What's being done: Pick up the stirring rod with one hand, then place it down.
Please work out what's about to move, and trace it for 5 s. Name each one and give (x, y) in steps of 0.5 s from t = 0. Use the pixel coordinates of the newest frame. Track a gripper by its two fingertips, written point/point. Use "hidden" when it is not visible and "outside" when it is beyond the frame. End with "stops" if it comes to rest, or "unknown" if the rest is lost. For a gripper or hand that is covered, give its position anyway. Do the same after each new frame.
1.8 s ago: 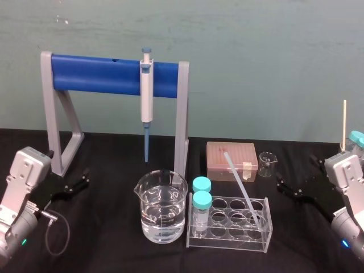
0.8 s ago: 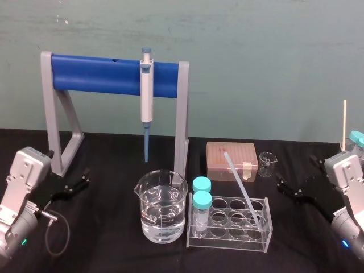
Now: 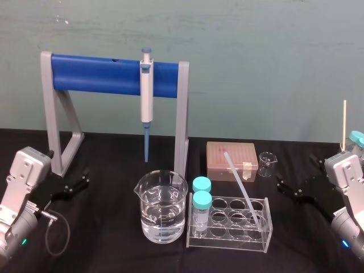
robot's right gripper: (278, 172)/(309, 157) (278, 172)/(309, 157) (276, 166)/(308, 150) (262, 147)/(297, 124) (228, 153)/(259, 123) (220, 154)/(247, 130) (215, 162)/(239, 141) (213, 171)/(236, 151) (213, 171)/(235, 152) (213, 172)/(235, 152) (217, 167)/(230, 155)

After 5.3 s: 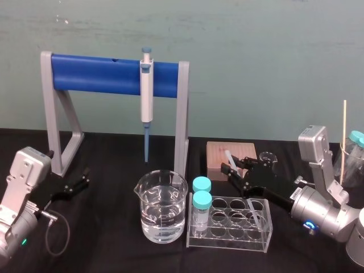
translucent white stirring rod: (245, 191) (246, 189) (246, 188) (250, 169) (253, 149) (272, 146) (278, 149) (279, 150) stops
robot's right gripper: (221, 165)/(228, 158) (225, 163)/(227, 161) (226, 162)/(228, 161) (233, 142)/(235, 140) (239, 120)/(241, 118) (263, 116)/(266, 114) (270, 120)/(273, 118) stops

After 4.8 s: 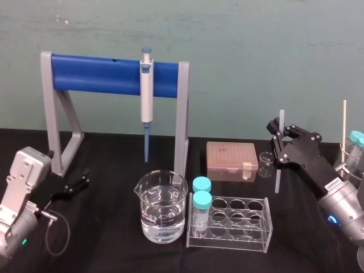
translucent white stirring rod: (280, 151) (280, 151) (280, 151) (280, 151) (275, 152) (259, 163) (256, 169) (253, 174) (250, 179) (248, 186) (249, 188)
robot's right gripper: (270, 121)/(273, 119) (270, 121)/(273, 119) (270, 121)/(273, 119) (270, 121)/(273, 119) (265, 123)/(268, 121) (248, 134)/(250, 132) (243, 141)/(246, 139) (240, 147)/(242, 145) (237, 152)/(239, 150) (232, 161)/(234, 159) (232, 162)/(234, 160)

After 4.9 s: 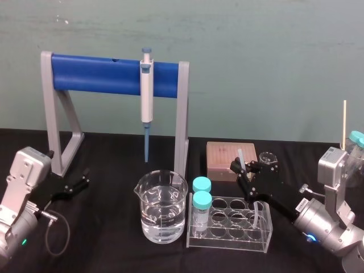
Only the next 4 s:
robot's right gripper: (232, 162)/(234, 160) (232, 162)/(234, 160) (224, 166)/(237, 154) (220, 171)/(242, 150) (222, 164)/(247, 142) (256, 134)/(287, 118) (281, 152)/(312, 147) (280, 157)/(310, 152) (280, 156)/(310, 151)

